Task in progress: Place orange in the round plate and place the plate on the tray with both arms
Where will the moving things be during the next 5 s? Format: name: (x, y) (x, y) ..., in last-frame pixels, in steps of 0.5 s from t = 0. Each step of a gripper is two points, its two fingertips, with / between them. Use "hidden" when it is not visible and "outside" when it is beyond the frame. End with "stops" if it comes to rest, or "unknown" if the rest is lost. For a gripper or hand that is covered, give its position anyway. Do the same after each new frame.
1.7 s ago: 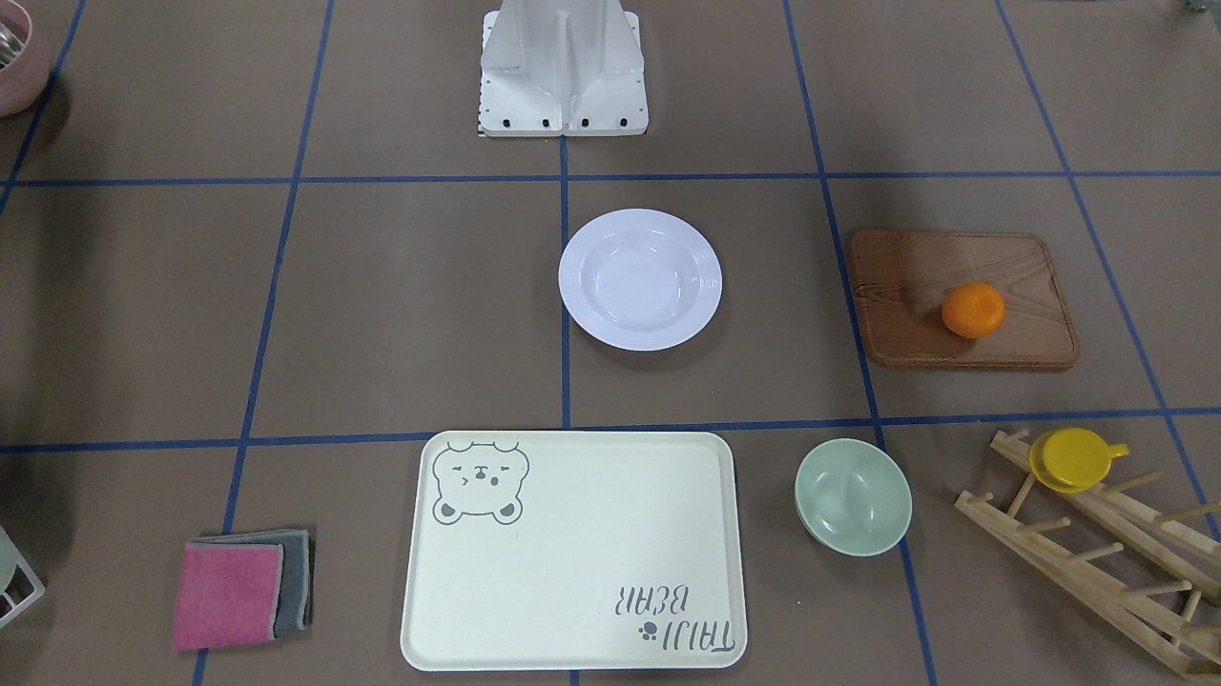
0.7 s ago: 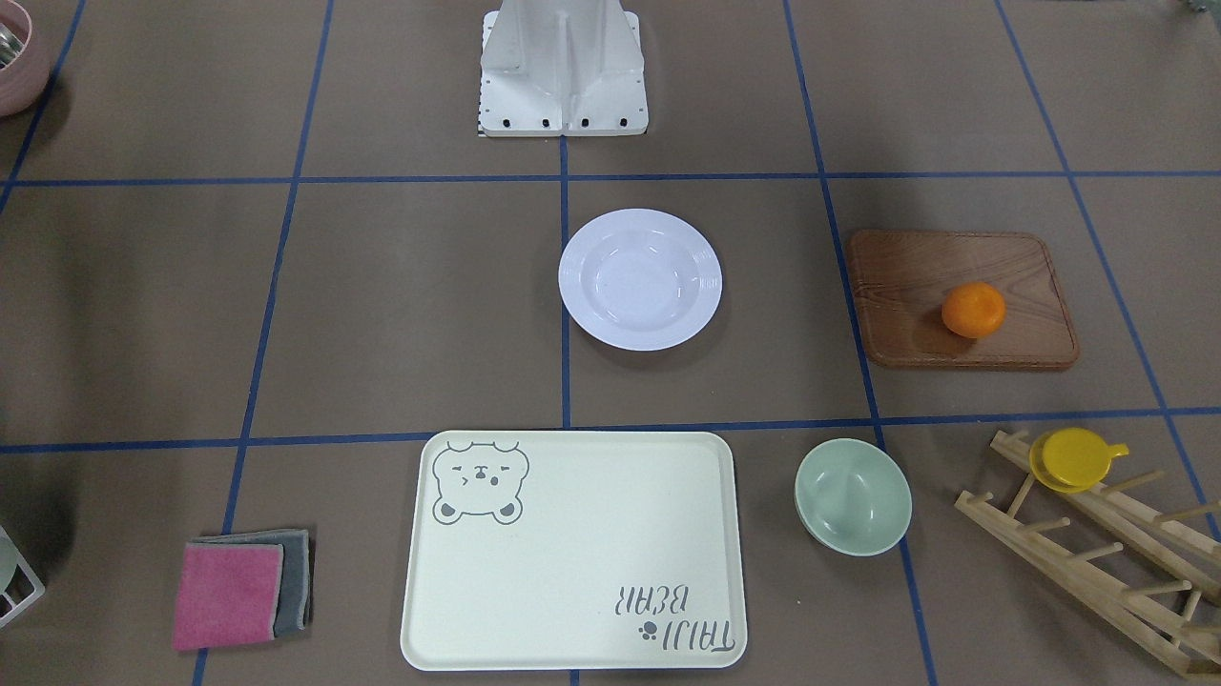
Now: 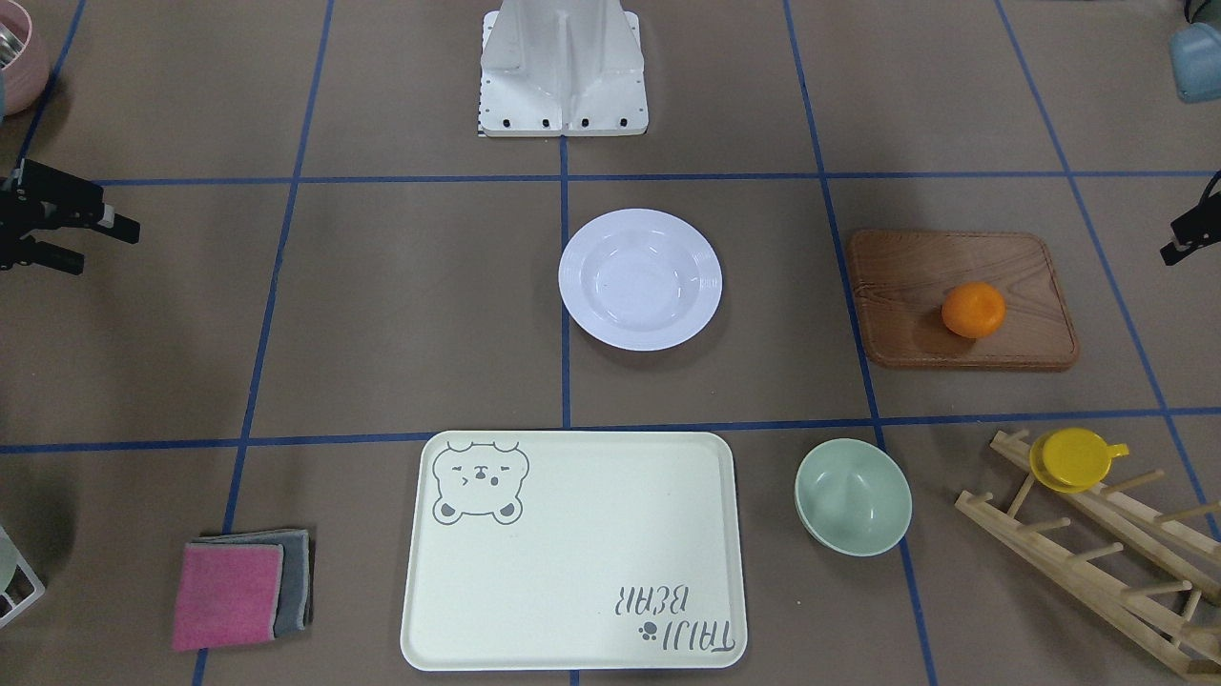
orange: (973, 311) (973, 311) (973, 311) (973, 311) (973, 311) (973, 311) (973, 311) (973, 311) (924, 308) (837, 305) (754, 287)
robot's left gripper: outside/(1171, 258) (1205, 266)/(1136, 266) (1154, 273)/(1088, 275) (1076, 279)/(1015, 285) (1015, 287)/(955, 294) (1008, 290)/(949, 299) (1006, 303)/(948, 313) (998, 315)/(944, 323) (975, 318)/(928, 326) (877, 316)/(831, 328) (763, 284)/(715, 296)
robot's right gripper: (137, 236)/(85, 266) (258, 237)/(208, 262) (348, 226)/(305, 248) (415, 202)/(377, 224) (456, 182)/(418, 206) (484, 175)/(447, 200) (500, 173)/(462, 199) (506, 173)/(468, 199) (519, 169)/(481, 195) (546, 191)/(507, 216) (568, 233)/(527, 253)

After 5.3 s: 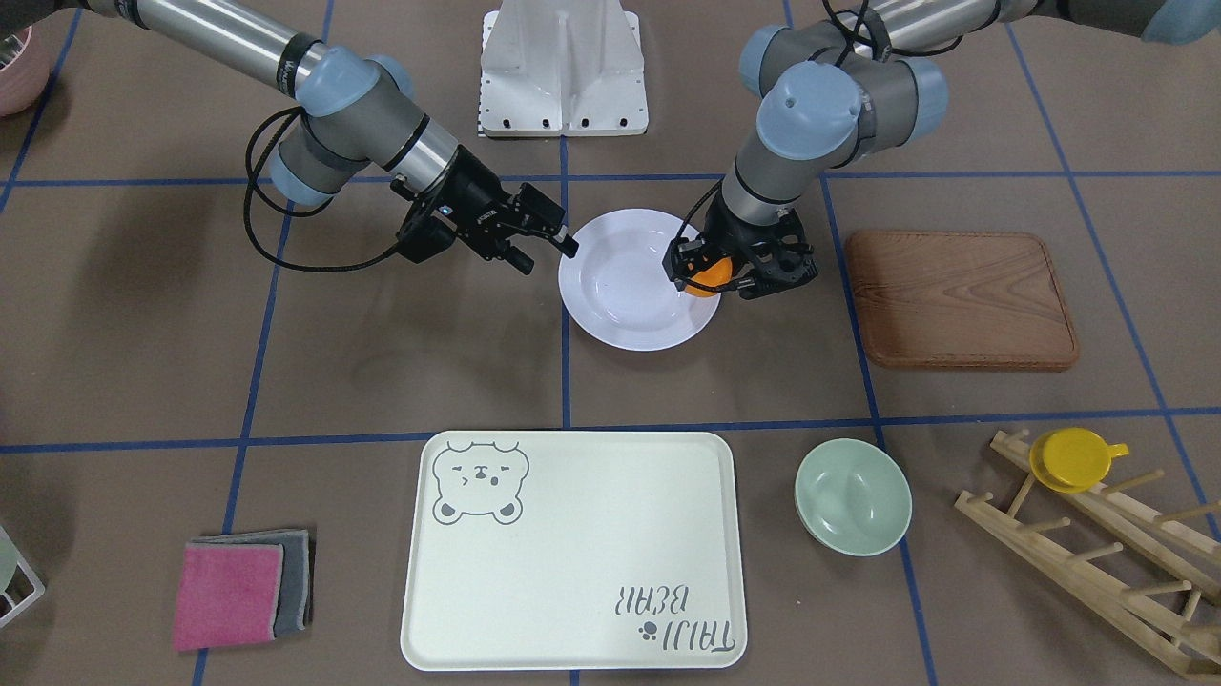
orange: (708, 271) (677, 264) (646, 257) (639, 254) (641, 253) (643, 252) (652, 280) (662, 312) (672, 345) (660, 477) (639, 509)
white round plate: (639, 278) (639, 278) (639, 278) (639, 278) (639, 278) (639, 278) (643, 293) (647, 310) (651, 328) (642, 446) (623, 480)
robot's left gripper: (730, 271)/(683, 282) (705, 262)/(656, 273) (703, 266)/(651, 276) (711, 266)/(654, 277) (738, 266)/(679, 276) (775, 268)/(715, 276) (802, 272)/(741, 278) (897, 282)/(832, 281) (992, 300)/(922, 292) (1032, 320)/(959, 310) (1037, 325)/(965, 316)
robot's right gripper: (573, 252)/(532, 269) (585, 258)/(543, 273) (589, 249)/(548, 264) (595, 242)/(554, 256) (608, 240)/(570, 253) (607, 238)/(588, 247) (605, 235)/(602, 237) (606, 238)/(605, 239) (595, 270)/(595, 271) (597, 370)/(597, 371) (563, 438)/(563, 438)

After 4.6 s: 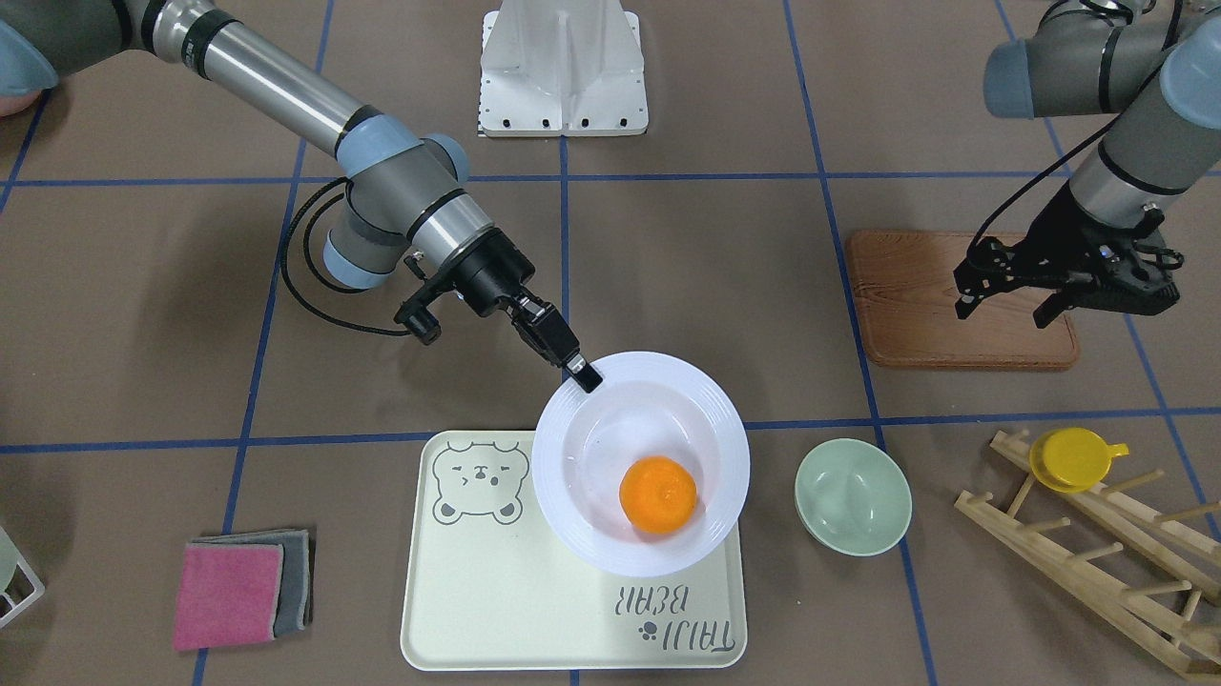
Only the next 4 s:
orange: (658, 495) (636, 511) (614, 527) (594, 541) (589, 540) (583, 539) stops
white round plate: (641, 463) (620, 483) (598, 503) (580, 520) stops
robot's left gripper: (1034, 321)/(961, 312) (1037, 325)/(965, 316) (1038, 324)/(966, 315) (1039, 323)/(966, 315) (1039, 322)/(966, 314) (1038, 323)/(965, 314) (1050, 322)/(976, 312) (1136, 310)/(1057, 294) outside/(1145, 263)
robot's right gripper: (595, 384)/(595, 384) (562, 439)/(562, 439) (569, 436)/(568, 436) (564, 444)/(558, 441) (574, 430)/(529, 420) (534, 371)/(470, 371) (425, 366)/(347, 378) (167, 347)/(75, 361) outside

